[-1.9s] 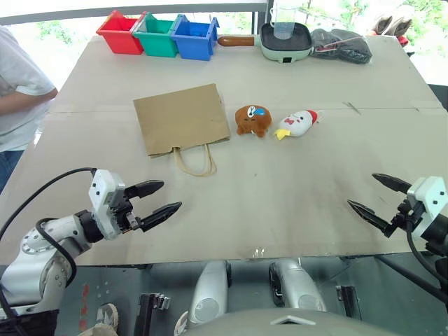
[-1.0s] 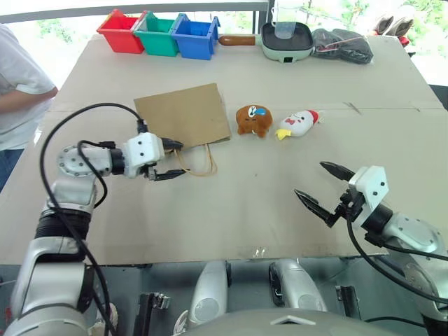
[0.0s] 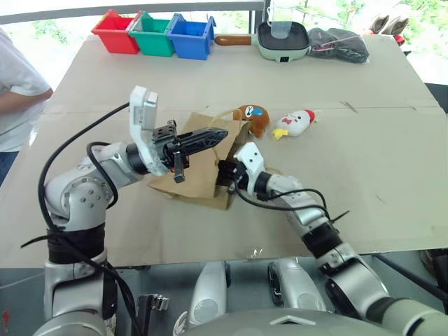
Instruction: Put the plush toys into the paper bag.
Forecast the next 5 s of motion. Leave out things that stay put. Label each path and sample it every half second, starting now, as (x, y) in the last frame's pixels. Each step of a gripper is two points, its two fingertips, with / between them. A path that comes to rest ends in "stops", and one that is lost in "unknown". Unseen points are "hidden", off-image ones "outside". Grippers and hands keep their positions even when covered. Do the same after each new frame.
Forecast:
brown paper bag: (202, 161) (188, 175) (185, 160) (187, 164) (186, 162) (188, 155) (190, 150) (195, 151) (190, 162) (185, 167) (194, 168)
white chicken plush: (297, 124) (297, 124) (297, 124) (297, 124) (297, 124) (298, 123) (303, 128) (241, 139) hidden (193, 169) (202, 169)
left gripper: (227, 131)/(227, 134) (231, 127)/(230, 130) (215, 87)/(214, 90) (197, 101)/(197, 104) (186, 106)/(187, 109) (184, 100)/(186, 103) (185, 99)/(187, 102) (192, 94)/(194, 97) (191, 103)/(193, 106) (176, 111)/(178, 114) (176, 113)/(178, 116)
right gripper: (209, 162)/(207, 178) (199, 161)/(198, 176) (193, 157)/(190, 172) (202, 156)/(200, 165) (230, 137)/(224, 157) (265, 125)/(261, 141) (300, 121)/(295, 128) (240, 131)/(234, 140) (210, 142)/(214, 163) (227, 125)/(229, 145) (249, 115)/(247, 125)

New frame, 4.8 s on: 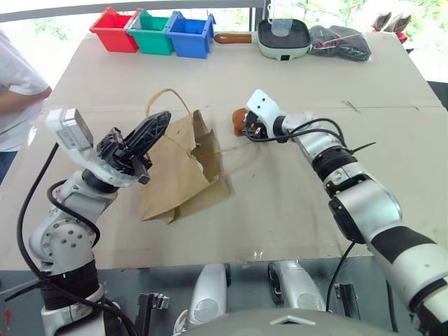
brown paper bag: (184, 167) (210, 170) (236, 172) (255, 171) (251, 170) (247, 168) (247, 168) (251, 159) (259, 127) (254, 143) (255, 141)
brown bear plush: (250, 122) (257, 119) (264, 116) (274, 129) (266, 147) (259, 160) (258, 158) (264, 148) (277, 115) (267, 134) (267, 133)
white chicken plush: (193, 169) (216, 169) (239, 169) (255, 169) (251, 176) (247, 181) (246, 180) (248, 179) hidden (256, 157) (255, 155)
left gripper: (169, 111)/(171, 114) (187, 115)/(189, 118) (206, 119)/(208, 122) (218, 123)/(219, 125) (211, 131)/(212, 134) (204, 138)/(206, 141) (201, 133)/(203, 136) (200, 114)/(202, 117) (195, 67)/(198, 71) (210, 109)/(216, 119) (209, 151)/(222, 173)
right gripper: (244, 118)/(242, 127) (257, 112)/(254, 123) (269, 106)/(265, 119) (280, 119)/(277, 131) (264, 131)/(268, 153) (269, 129)/(274, 158) (336, 92)/(323, 110) (299, 107)/(294, 113) (295, 46)/(290, 54) (289, 118)/(280, 134) (277, 169)/(274, 175)

